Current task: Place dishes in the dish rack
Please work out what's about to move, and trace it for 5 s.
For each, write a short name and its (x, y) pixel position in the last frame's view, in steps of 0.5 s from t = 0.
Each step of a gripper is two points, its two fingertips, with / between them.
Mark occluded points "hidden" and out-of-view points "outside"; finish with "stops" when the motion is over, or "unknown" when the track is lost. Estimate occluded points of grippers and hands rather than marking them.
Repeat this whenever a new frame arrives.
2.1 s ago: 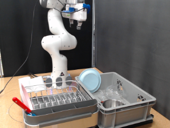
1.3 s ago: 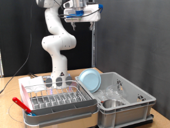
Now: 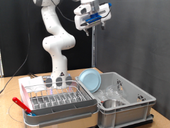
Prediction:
gripper: (89, 35)/(103, 31) (91, 35)/(102, 30) (95, 33)/(101, 28) (93, 33)/(96, 28) (93, 39)/(92, 36) (96, 39)/(92, 36) (93, 38)/(87, 36) (91, 40)/(86, 37) (92, 53)/(86, 48) (92, 63)/(86, 58) (93, 70)/(87, 65)

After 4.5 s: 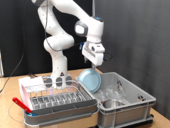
light blue plate: (90, 81) (90, 81) (90, 81) (90, 81) (91, 81) (92, 79) (94, 72) (92, 70) (94, 67) (94, 62) (78, 57)
gripper: (92, 63)/(86, 58) (93, 70)/(87, 65) (95, 73)/(89, 68) (93, 74)/(88, 69) (93, 76)/(88, 71) (91, 75)/(89, 74) (93, 74)/(93, 74) (91, 64)/(91, 64) (92, 64)/(92, 64) (92, 60)/(92, 60) (83, 51)/(84, 51)

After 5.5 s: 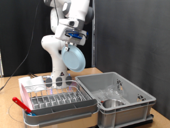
light blue plate: (73, 58) (67, 58) (61, 60) (59, 62) (58, 64) (58, 66) (54, 70) (46, 72) (40, 75) (37, 81) (36, 86)
gripper: (72, 48)/(72, 48) (66, 51)/(67, 51) (62, 50)/(62, 51) (57, 51)/(58, 51) (55, 51)/(56, 51) (56, 53)/(56, 53) (55, 56)/(55, 57) (53, 59)/(54, 60) (40, 61)/(41, 62) (37, 65)/(38, 66) (34, 71)/(34, 71)

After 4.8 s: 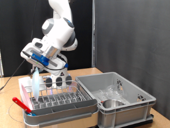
light blue plate: (36, 85) (36, 88) (36, 91) (36, 95) (34, 99) stops
gripper: (35, 68)/(35, 69) (34, 74)/(35, 75) (33, 79)/(34, 79) (33, 82)/(34, 82) (33, 83)/(34, 84) (28, 80)/(39, 86) (21, 66)/(37, 74) (31, 70)/(48, 73) (47, 67)/(64, 69) (65, 66)/(78, 64) (78, 62)/(89, 59)

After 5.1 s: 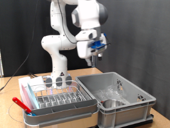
stainless steel pot: (113, 108) (113, 108) (113, 108) (113, 108) (113, 108) (113, 108) (113, 108) (113, 108) (113, 108) (114, 108) (117, 107)
gripper: (79, 62)/(90, 59) (96, 65)/(103, 60) (109, 65)/(114, 61) (109, 67)/(114, 62) (114, 74)/(118, 68) (117, 80)/(121, 75) (116, 88)/(120, 82) (116, 98)/(119, 92) (115, 104)/(119, 98) (116, 107)/(120, 100) (117, 106)/(119, 102)

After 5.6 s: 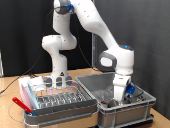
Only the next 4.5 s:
stainless steel pot: (120, 106) (123, 94) (122, 84) (122, 82) (118, 77) (110, 70) (101, 64) (93, 60) (84, 59) (73, 61)
gripper: (118, 105)/(118, 104) (124, 97)/(124, 97) (126, 83)/(126, 83) (123, 76)/(123, 75) (118, 71)/(118, 71) (113, 68)/(113, 67) (101, 60)/(101, 59) (95, 57)/(95, 56) (81, 52)/(80, 51) (74, 53)/(74, 52)

